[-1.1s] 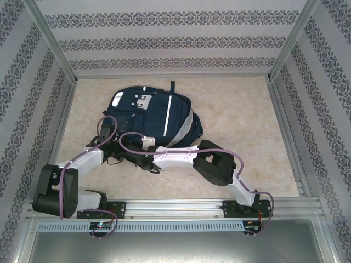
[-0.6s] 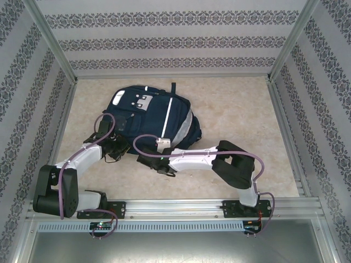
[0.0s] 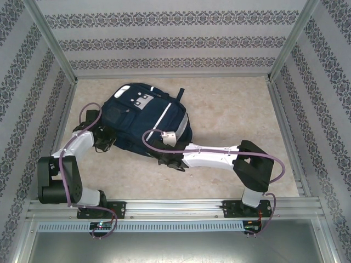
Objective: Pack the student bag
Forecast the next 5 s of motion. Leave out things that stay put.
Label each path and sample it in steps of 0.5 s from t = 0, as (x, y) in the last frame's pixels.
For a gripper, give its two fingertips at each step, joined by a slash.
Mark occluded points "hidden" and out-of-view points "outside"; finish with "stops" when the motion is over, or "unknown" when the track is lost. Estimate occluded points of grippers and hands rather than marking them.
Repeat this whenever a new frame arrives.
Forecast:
navy blue backpack: (146, 119) (143, 119) (141, 118) (141, 117) (137, 118) stops
robot's left gripper: (113, 140)/(114, 140) (127, 151)/(131, 144) (145, 157)/(150, 148) (149, 149)/(149, 149) (123, 146)/(123, 146) (111, 142)/(114, 137) (137, 153)/(141, 145) (148, 148)/(150, 145) (136, 147)/(136, 147) (127, 146)/(127, 146) (125, 142)/(125, 142)
robot's right gripper: (168, 153)/(169, 153) (158, 155)/(159, 155) (157, 154)/(158, 154) (158, 153)/(159, 153) (162, 147)/(163, 147) (161, 146)/(162, 146) (160, 146)/(161, 146) (158, 148)/(158, 148) (160, 145)/(161, 145) (170, 131)/(171, 131) (172, 123)/(173, 123)

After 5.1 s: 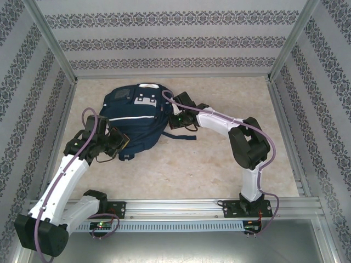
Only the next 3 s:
navy blue backpack: (136, 119) (159, 116) (164, 117) stops
robot's left gripper: (127, 141)/(127, 141) (155, 140)/(156, 139) (143, 146)/(159, 135) (94, 127)/(116, 121) (92, 128)/(111, 125) (101, 127)/(120, 126) (104, 123)/(123, 123)
robot's right gripper: (173, 123)/(174, 122) (195, 118)/(196, 118) (207, 109)/(224, 112) (223, 114)/(243, 119) (229, 125)/(249, 126) (229, 120)/(248, 121) (228, 120)/(247, 121)

